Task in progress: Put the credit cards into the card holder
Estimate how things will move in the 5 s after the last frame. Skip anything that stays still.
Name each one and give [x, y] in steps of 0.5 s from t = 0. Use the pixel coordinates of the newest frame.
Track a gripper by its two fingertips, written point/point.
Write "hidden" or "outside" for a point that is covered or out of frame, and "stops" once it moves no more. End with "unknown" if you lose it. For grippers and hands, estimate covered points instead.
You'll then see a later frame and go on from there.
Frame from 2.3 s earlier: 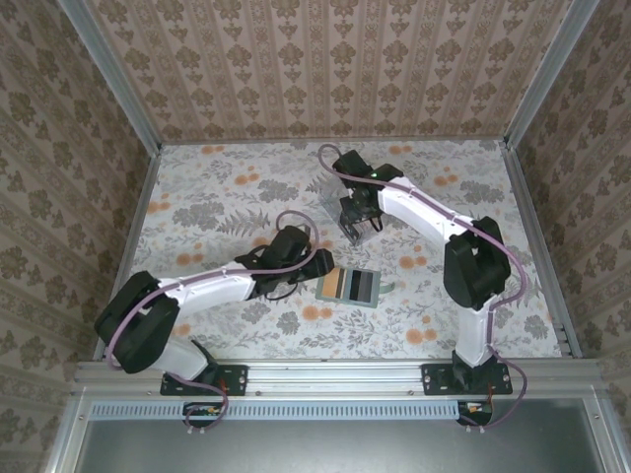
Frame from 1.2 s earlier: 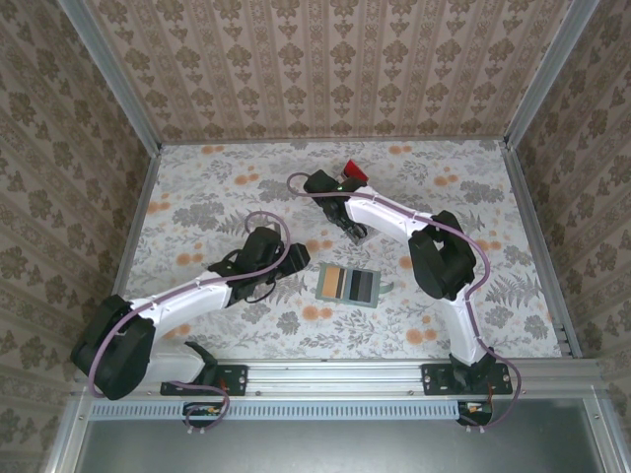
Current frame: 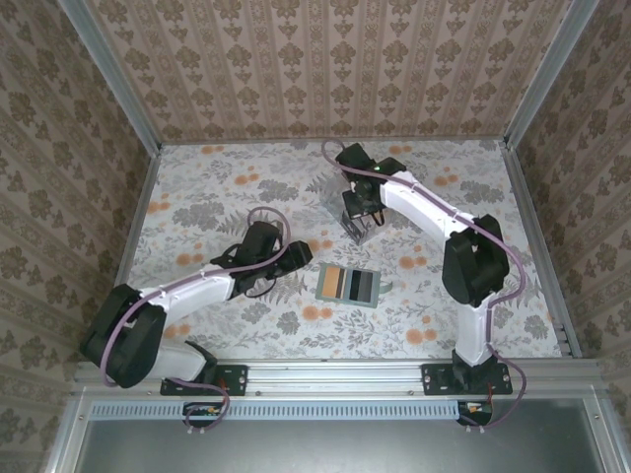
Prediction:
pale pink card with black stripe: [355, 222] [352, 214] [341, 209] [339, 208] [337, 207] [343, 209] [364, 228] [383, 283] stops
robot's left gripper: [291, 261]/[308, 254] [303, 241]/[317, 229] [323, 216]/[329, 203] [329, 207]/[330, 202] [328, 200]/[328, 199] [330, 200]/[330, 200] [314, 231]/[324, 220] [303, 270]/[320, 263] [311, 277]/[328, 272] [314, 280]/[330, 275] [316, 282]/[329, 279]
robot's right gripper: [363, 208]/[363, 208] [361, 206]/[361, 206] [348, 207]/[348, 207] [342, 205]/[342, 205] [343, 206]/[347, 208] [341, 201]/[345, 204] [377, 221]/[377, 221] [386, 277]/[386, 277] [382, 279]/[383, 279] stops

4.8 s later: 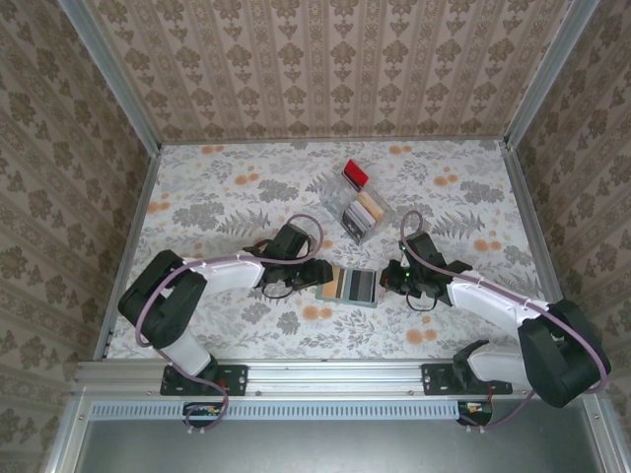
pale pink card with black stripe: [381, 285] [379, 282] [381, 282] [380, 283] [380, 284] [378, 283] [374, 278] [364, 275] [354, 276] [352, 278] [351, 280]
robot's right gripper: [382, 281]/[382, 281] [380, 279]/[381, 279] [386, 278]/[386, 278] [380, 278]/[380, 278] [382, 279]/[383, 279] [382, 278]/[382, 279] [377, 274]/[377, 274] [361, 269]/[361, 269] [363, 271]/[363, 271] [359, 276]/[359, 276] [357, 277]/[357, 277]

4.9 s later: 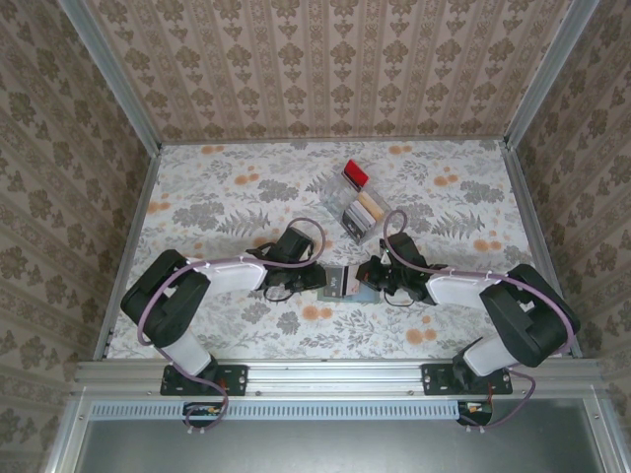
pale pink card with black stripe: [351, 280] [349, 282] [341, 280] [338, 281] [336, 282] stops
robot's left gripper: [318, 283]/[323, 282] [318, 283]/[323, 282] [317, 283]/[322, 282] [318, 284]/[324, 283] [317, 284]/[323, 283] [315, 283]/[325, 282] [312, 281]/[324, 279] [302, 266]/[318, 262] [285, 262]/[304, 256] stops
robot's right gripper: [356, 276]/[356, 276] [355, 279]/[355, 279] [345, 275]/[346, 275] [345, 279]/[351, 281] [342, 279]/[344, 280] [339, 278]/[341, 278] [339, 276]/[346, 277] [351, 219]/[362, 217] [346, 226]/[354, 221] [352, 226]/[360, 220] [356, 221]/[359, 219]

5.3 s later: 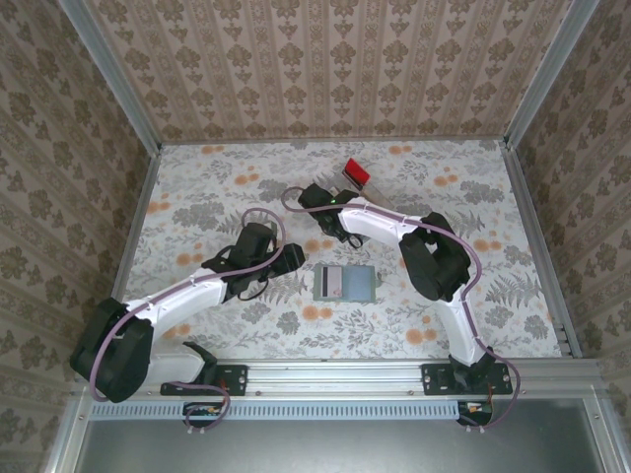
black credit card: hidden [352, 228] [352, 228] [352, 228] [352, 228] [352, 228] [353, 227] [351, 227] [344, 228] [339, 229] [338, 229]
robot's left gripper: [281, 262]/[300, 255] [281, 262]/[300, 256] [281, 263]/[300, 256] [281, 264]/[300, 257] [282, 265]/[300, 258] [282, 265]/[301, 259] [283, 265]/[301, 259] [291, 259]/[309, 251] [318, 235]/[329, 226] [330, 230]/[334, 224] [330, 223]/[330, 223]
robot's right gripper: [358, 219]/[358, 219] [356, 216]/[357, 216] [356, 220]/[356, 220] [352, 224]/[353, 224] [352, 225]/[354, 223] [352, 226]/[354, 225] [353, 221]/[353, 221] [358, 223]/[358, 223] [353, 230]/[353, 230] [347, 227]/[347, 227] [348, 229]/[348, 229]

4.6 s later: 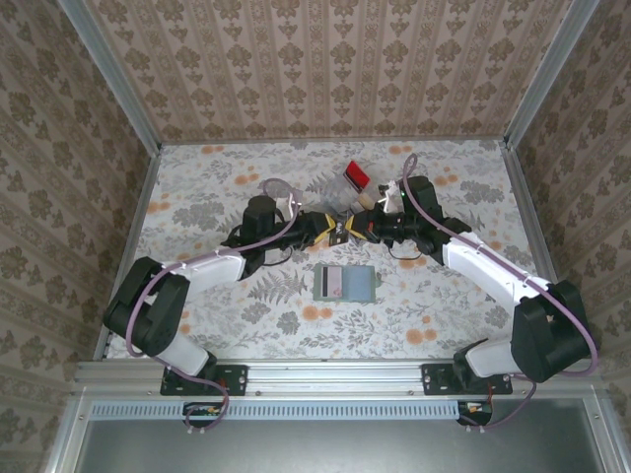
black credit card: [338, 229] [338, 229] [324, 252] [332, 270] [340, 280] [345, 281] [350, 282] stops
robot's left gripper: [332, 228]/[334, 224] [330, 224]/[330, 224] [315, 248]/[315, 248] [324, 264]/[324, 264] [335, 273]/[335, 273] [338, 277]/[338, 277] [343, 275]/[345, 274] stops
robot's right gripper: [347, 227]/[347, 227] [347, 229]/[349, 230] [354, 250]/[361, 254] [359, 276]/[365, 278] [371, 284]/[374, 285] stops

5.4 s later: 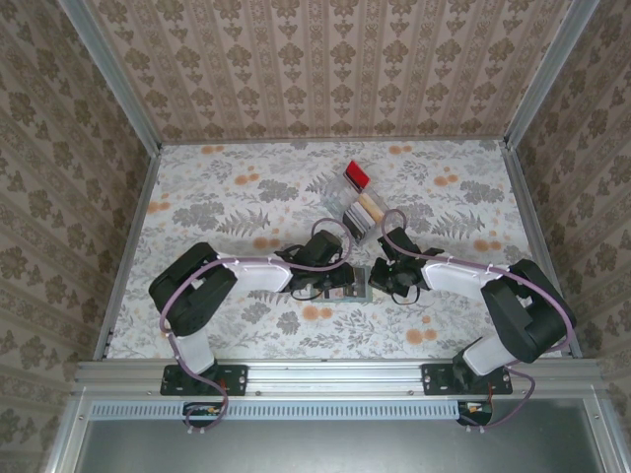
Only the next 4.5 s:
green card holder: [341, 284] [340, 285] [340, 286] [340, 286] [341, 285] [342, 285] [348, 285] [354, 286] stops
robot's left gripper: [346, 279]/[351, 278] [334, 279]/[347, 278] [303, 269]/[322, 265] [304, 277]/[321, 271] [308, 277]/[323, 272] [317, 273]/[330, 269] [343, 269]/[356, 265] [348, 272]/[361, 269] stops
robot's right gripper: [372, 284]/[374, 285] [372, 284]/[373, 284] [371, 283]/[373, 284] [370, 283]/[373, 284] [370, 283]/[373, 284] [370, 283]/[373, 284] [372, 280]/[377, 282] [386, 268]/[395, 272] [383, 278]/[389, 280] [384, 279]/[387, 280]

